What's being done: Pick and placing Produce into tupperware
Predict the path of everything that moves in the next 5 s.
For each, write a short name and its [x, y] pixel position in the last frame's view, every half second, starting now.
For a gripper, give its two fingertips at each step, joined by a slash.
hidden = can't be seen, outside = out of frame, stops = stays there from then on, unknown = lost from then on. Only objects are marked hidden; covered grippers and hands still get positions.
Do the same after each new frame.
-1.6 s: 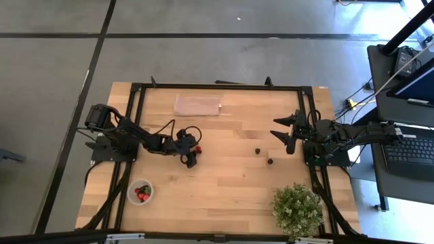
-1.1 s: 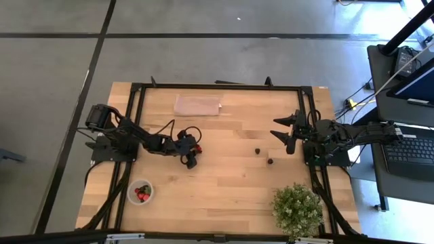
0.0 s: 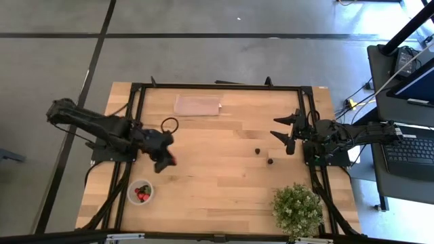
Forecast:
red strawberry: [172, 161] hidden hidden hidden hidden [146, 195] stops
robot's left gripper: [176, 160]/[177, 163] [146, 179]/[149, 183] [134, 191]/[138, 196] [134, 188]/[138, 194] [135, 187]/[140, 195] [160, 157]/[166, 165] [191, 122]/[195, 132] [201, 129]/[200, 138] [197, 130]/[197, 138] stops
robot's right gripper: [271, 132]/[274, 120] [271, 130]/[274, 119] [271, 126]/[275, 115] [271, 125]/[275, 115] [271, 125]/[275, 115] [272, 124]/[275, 113] [267, 127]/[270, 115] [256, 133]/[260, 122] [258, 145]/[263, 136] [255, 153]/[263, 146] [253, 156]/[261, 150]

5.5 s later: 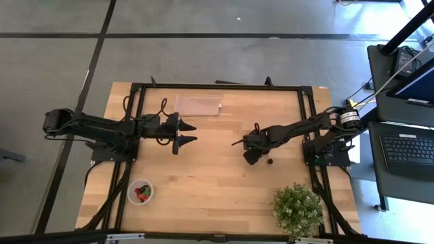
robot's left gripper: [197, 129]/[197, 138] [198, 128]/[198, 137] [183, 116]/[180, 127] [180, 115]/[177, 126] [180, 115]/[177, 126] [180, 115]/[177, 126] [185, 118]/[183, 128] [192, 128]/[192, 138] [197, 147]/[194, 157] [200, 152]/[196, 161] [198, 155]/[195, 163]
robot's right gripper: [256, 155]/[260, 151] [243, 153]/[246, 150] [205, 130]/[206, 126] [192, 150]/[193, 147] [195, 158]/[196, 154] [194, 159]/[196, 151] [198, 122]/[201, 110] [247, 114]/[253, 105] [266, 112]/[273, 106] [270, 111]/[277, 106] [270, 112]/[277, 106]

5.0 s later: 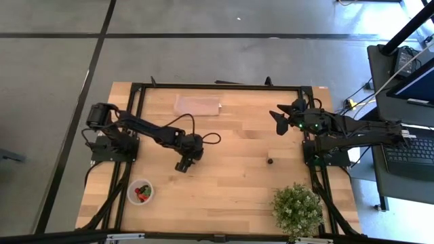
dark blackberry: hidden hidden hidden hidden [180, 156] hidden hidden hidden hidden hidden [147, 186]
robot's left gripper: [198, 155]/[195, 163] [197, 156]/[195, 163] [197, 157]/[196, 160] [195, 157]/[195, 160] [176, 159]/[176, 162] [143, 176]/[145, 179] [142, 183]/[145, 186] [145, 183]/[148, 187] [144, 183]/[148, 188] [162, 160]/[165, 165] [180, 130]/[180, 136]
robot's right gripper: [270, 112]/[277, 106] [270, 112]/[277, 106] [270, 112]/[277, 106] [270, 113]/[277, 106] [270, 112]/[277, 106] [269, 108]/[276, 101] [269, 108]/[276, 101] [269, 108]/[275, 101] [269, 109]/[275, 101] [268, 113]/[273, 104] [269, 130]/[276, 123]

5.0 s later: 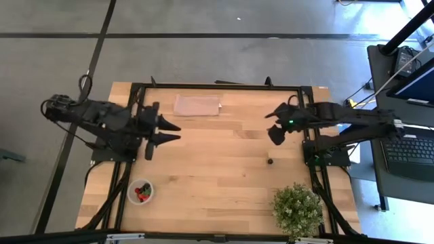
dark blackberry: [270, 161] [270, 161] hidden hidden hidden hidden hidden hidden [202, 126] [193, 140] [189, 150]
robot's left gripper: [180, 130]/[180, 136] [182, 133]/[182, 137] [181, 133]/[180, 136] [180, 131]/[180, 133] [181, 132]/[181, 133] [181, 133]/[181, 133] [181, 132]/[181, 134] [181, 131]/[181, 134] [177, 124]/[177, 128] [172, 120]/[172, 126] [170, 120]/[170, 125]
robot's right gripper: [269, 130]/[276, 123] [265, 139]/[272, 131] [267, 149]/[274, 142] [269, 163]/[274, 155] [271, 167]/[273, 157] [269, 167]/[270, 158] [269, 164]/[270, 160] [257, 162]/[258, 158] [208, 127]/[209, 122] [187, 146]/[187, 142] [189, 154]/[189, 150]

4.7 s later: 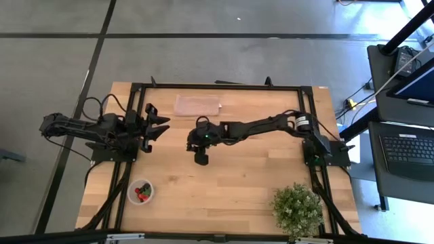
dark blackberry: [189, 147] [190, 151] [186, 156] [178, 161] [171, 164] [174, 163] [172, 165] [173, 163] [172, 165] [172, 164] hidden
robot's left gripper: [170, 119]/[170, 126] [170, 120]/[170, 125] [171, 121]/[170, 125] [171, 121]/[170, 124] [170, 121]/[170, 125] [173, 118]/[173, 129] [174, 118]/[174, 130] [177, 124]/[177, 136] [168, 140]/[168, 150] [173, 149]/[171, 158] [177, 158]/[174, 166]
robot's right gripper: [187, 149]/[188, 145] [190, 155]/[190, 151] [190, 156]/[190, 151] [195, 133]/[195, 125] [246, 117]/[248, 109] [261, 128]/[262, 121] stops

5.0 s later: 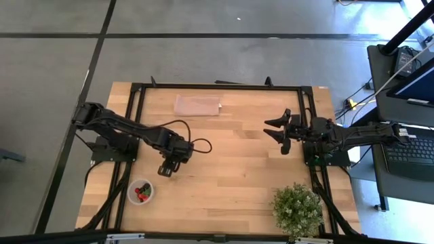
robot's left gripper: [177, 158]/[174, 166] [174, 160]/[171, 169] [175, 162]/[172, 170] [173, 162]/[172, 168] [172, 164]/[171, 169] [158, 163]/[158, 167] [149, 175]/[150, 181] [144, 187]/[145, 193] [142, 187]/[143, 193] [145, 182]/[146, 190] [170, 123]/[170, 133]
robot's right gripper: [264, 129]/[265, 122] [264, 130]/[265, 123] [264, 130]/[265, 123] [264, 130]/[265, 123] [264, 130]/[265, 123] [264, 129]/[265, 122] [264, 129]/[265, 122] [265, 128]/[265, 121] [265, 128]/[265, 121] [267, 125]/[267, 118] [271, 106]/[272, 97]

